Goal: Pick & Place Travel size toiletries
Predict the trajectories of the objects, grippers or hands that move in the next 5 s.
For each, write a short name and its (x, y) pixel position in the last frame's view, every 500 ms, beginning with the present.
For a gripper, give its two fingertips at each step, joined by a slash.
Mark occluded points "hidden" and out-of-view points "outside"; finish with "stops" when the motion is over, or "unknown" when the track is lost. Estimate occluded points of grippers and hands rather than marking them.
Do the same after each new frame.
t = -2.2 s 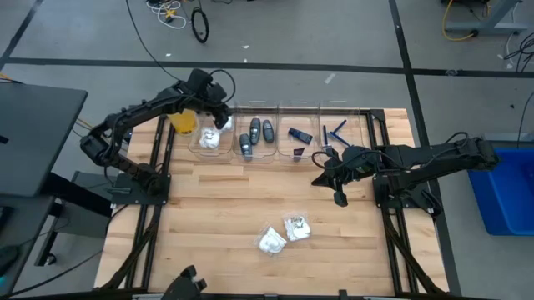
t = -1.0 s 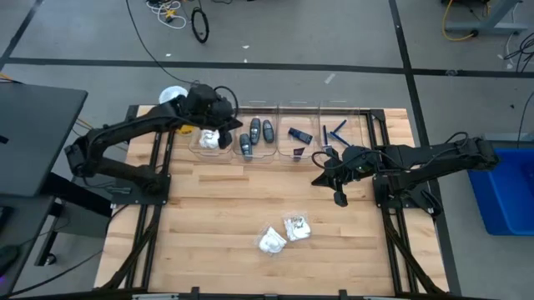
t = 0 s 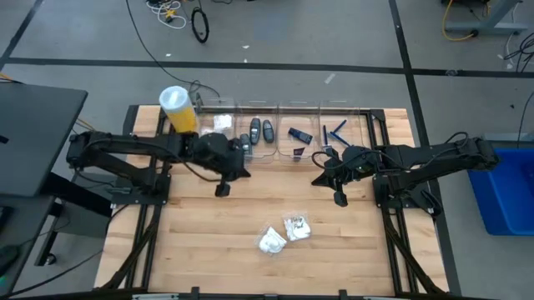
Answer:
robot's left gripper: (250, 176)/(250, 176) (247, 191)/(247, 191) (246, 203)/(246, 203) (243, 226)/(243, 226) (228, 228)/(228, 229) (221, 238)/(221, 238) (229, 239)/(229, 240) (246, 248)/(245, 249) (249, 252)/(248, 254) (251, 243)/(245, 256) (250, 240)/(243, 253)

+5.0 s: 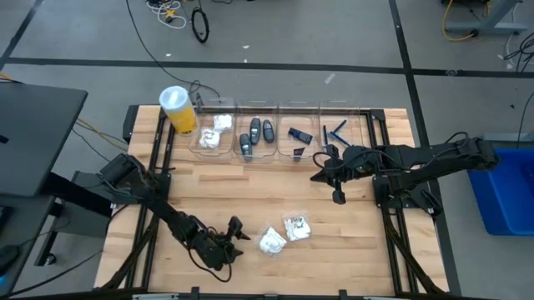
robot's left gripper: (250, 240)/(243, 253) (253, 236)/(248, 249) (261, 235)/(257, 245) (259, 234)/(254, 243) (260, 230)/(255, 239) (260, 230)/(256, 239) (259, 234)/(257, 239) (258, 237)/(257, 240) (257, 240)/(257, 241) stops

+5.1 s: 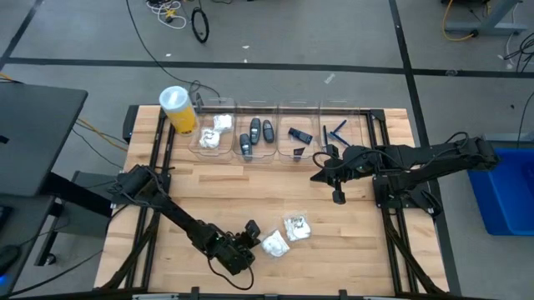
clear bag of white toiletries: (275, 243) (264, 239) (253, 235) (251, 209) (249, 183) (239, 147) (229, 122) (220, 116) (215, 119) (214, 127) (213, 134)
robot's left gripper: (260, 242)/(260, 242) (258, 240)/(258, 240) (254, 230)/(253, 230) (254, 209)/(254, 209) (250, 186)/(250, 186) (237, 139)/(237, 139) (225, 113)/(225, 113) (217, 106)/(217, 106) (210, 105)/(210, 105) (210, 124)/(209, 124) (211, 124)/(210, 127)

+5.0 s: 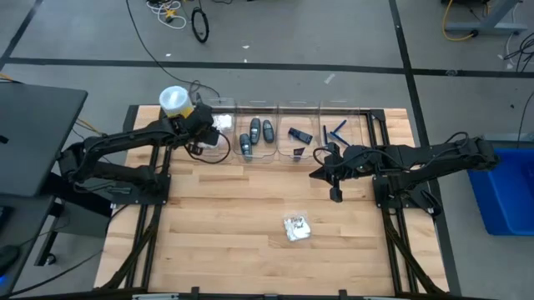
robot's left gripper: (211, 124)/(210, 127) (212, 120)/(209, 131) (212, 121)/(210, 129) (214, 125)/(213, 130) (228, 142)/(228, 143) (242, 158)/(242, 159) (243, 165)/(243, 165) (245, 159)/(245, 159) (238, 158)/(238, 158) (227, 149)/(227, 150) (225, 145)/(225, 145)
robot's right gripper: (310, 176)/(310, 176) (310, 176)/(310, 176) (310, 176)/(310, 176) (310, 177)/(310, 176) (310, 177)/(310, 176) (310, 179)/(310, 178) (310, 180)/(310, 180) (310, 180)/(310, 179) (310, 185)/(310, 185) (305, 192)/(305, 191) (300, 207)/(300, 207)

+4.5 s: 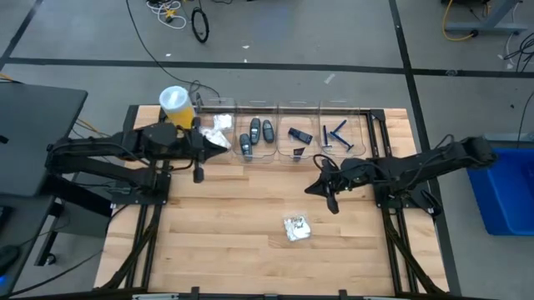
robot's right gripper: (305, 192)/(305, 191) (300, 207)/(300, 207) (301, 213)/(301, 213) (303, 215)/(302, 211) (307, 218)/(305, 208) (307, 215)/(305, 202) (304, 219)/(302, 207) (305, 221)/(303, 214) (305, 218)/(304, 215) (304, 218)/(304, 216) (298, 218)/(298, 217)

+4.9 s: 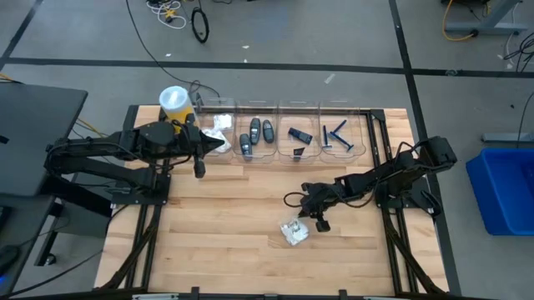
clear bag of white toiletries: (294, 231) (290, 224) (285, 216) (275, 196) (267, 178) (265, 166) (264, 159) stops
robot's left gripper: (224, 142)/(224, 142) (224, 142)/(224, 142) (222, 142)/(222, 142) (222, 143)/(222, 143) (222, 144)/(222, 145) (224, 145)/(225, 145) (231, 145)/(231, 148) (245, 140)/(246, 153) (253, 141)/(255, 156) stops
robot's right gripper: (300, 218)/(299, 217) (295, 217)/(294, 216) (293, 208)/(293, 208) (284, 192)/(284, 191) (278, 173)/(278, 173) (276, 163)/(276, 162) (276, 151)/(277, 150) stops

